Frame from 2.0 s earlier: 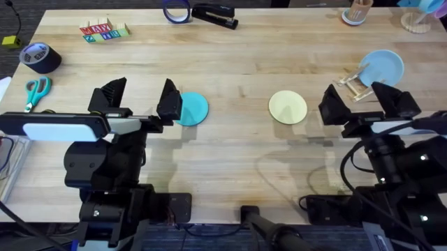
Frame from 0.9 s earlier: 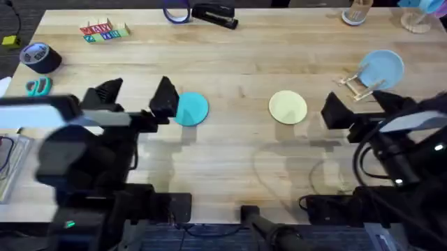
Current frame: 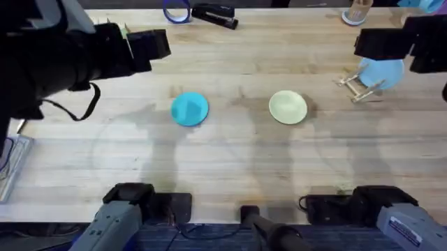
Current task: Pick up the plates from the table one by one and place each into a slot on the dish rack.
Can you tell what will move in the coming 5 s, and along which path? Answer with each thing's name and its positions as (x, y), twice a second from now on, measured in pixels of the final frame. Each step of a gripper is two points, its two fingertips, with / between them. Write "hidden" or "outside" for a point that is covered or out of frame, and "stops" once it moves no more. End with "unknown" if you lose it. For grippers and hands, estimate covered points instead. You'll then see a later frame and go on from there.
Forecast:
robot's left gripper: (109, 49)/(154, 42) (115, 55)/(157, 48) (135, 52)/(135, 52) (158, 58)/(158, 58) (159, 64)/(159, 64) (166, 68)/(166, 68) (163, 74)/(163, 74) (163, 77)/(163, 77) (170, 71)/(170, 71) (173, 76)/(173, 76) (177, 87)/(177, 87)
robot's right gripper: (363, 41)/(413, 39) (362, 41)/(412, 39) (362, 40)/(412, 38) (365, 32)/(416, 30) stops

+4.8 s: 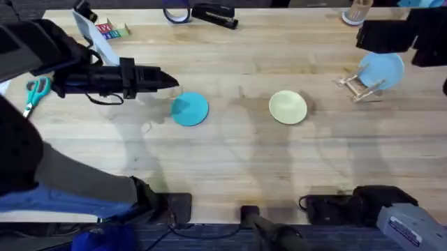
robot's left gripper: (175, 81)/(175, 81) (178, 92)/(178, 92) (182, 100)/(182, 100) stops
robot's right gripper: (365, 32)/(416, 30) (365, 32)/(416, 30) (365, 32)/(416, 30) (365, 32)/(416, 30) (366, 29)/(413, 33) (298, 41)/(323, 58) (239, 62)/(265, 78) (203, 93)/(229, 102) (198, 102)/(223, 111) (187, 95)/(211, 108) (180, 99)/(201, 109)

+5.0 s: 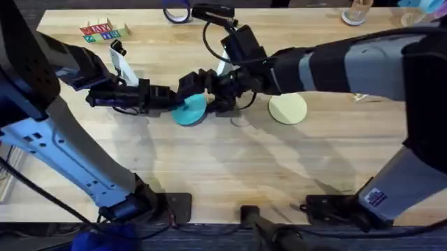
teal plate: (189, 107) (188, 107) (188, 106) (190, 102) (197, 87) (205, 65) (228, 40) (306, 6) (357, 2) (383, 11) (399, 22)
robot's left gripper: (182, 99)/(182, 99) (182, 99)/(182, 99) (182, 99)/(182, 99) (180, 98)/(180, 98) (160, 60)/(160, 60) (132, 27)/(132, 27) (111, 9)/(111, 9) (130, 34)/(135, 33) (115, 32)/(149, 26) stops
robot's right gripper: (180, 99)/(201, 109) (187, 110)/(196, 114) (193, 109)/(194, 109) (194, 107)/(194, 107) (204, 92)/(204, 92) (207, 69)/(207, 69) (225, 50)/(225, 50) (320, 5)/(320, 5) (364, 6)/(364, 6) (389, 18)/(389, 17) (419, 25)/(419, 25)

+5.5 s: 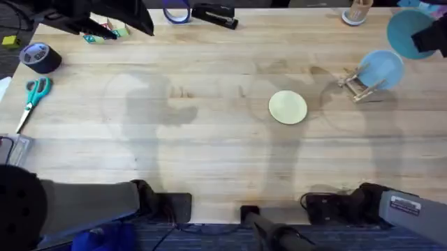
teal plate: (412, 33) (396, 50) (386, 58) (388, 61) (390, 62) (387, 63) (383, 66) (381, 69) (378, 73) stops
robot's right gripper: (421, 38)/(421, 38) (401, 53)/(402, 53) (396, 57)/(396, 57) (392, 63)/(392, 63) (396, 65)/(396, 65) (395, 64)/(395, 64) (391, 68)/(392, 68) (387, 72)/(389, 71) (383, 71)/(387, 69) (403, 55)/(411, 51) (387, 58)/(407, 46)

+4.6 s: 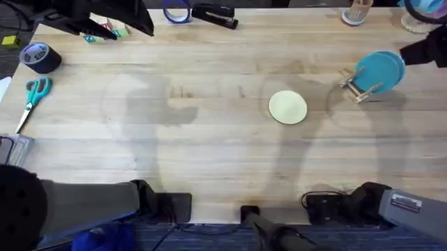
robot's left gripper: (115, 33)/(149, 26) (115, 33)/(149, 26) (116, 32)/(149, 25) (162, 20)/(198, 17) (230, 19)/(272, 16) (279, 43)/(318, 36) (310, 56)/(310, 56) (310, 52)/(311, 52) (295, 61)/(295, 61) (294, 53)/(294, 53) (295, 52)/(296, 52)
robot's right gripper: (406, 52)/(415, 48) (371, 70)/(408, 45) (366, 70)/(407, 43) (388, 60)/(446, 40) (386, 68)/(443, 54) stops

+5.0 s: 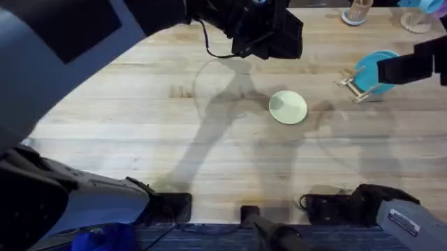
robot's left gripper: (296, 52)/(296, 52) (300, 54)/(300, 54) (288, 65)/(288, 65) (289, 66)/(289, 66) (287, 74)/(287, 74) (282, 87)/(282, 87) (274, 105)/(274, 105) (275, 110)/(275, 110) stops
robot's right gripper: (386, 68)/(443, 53) (385, 68)/(442, 53) (384, 68)/(440, 53) (384, 68)/(440, 53) (384, 68)/(440, 53) (384, 68)/(440, 53) (384, 68)/(440, 53) (381, 77)/(435, 63) (343, 77)/(378, 75) (319, 78)/(345, 82) (308, 77)/(330, 82)

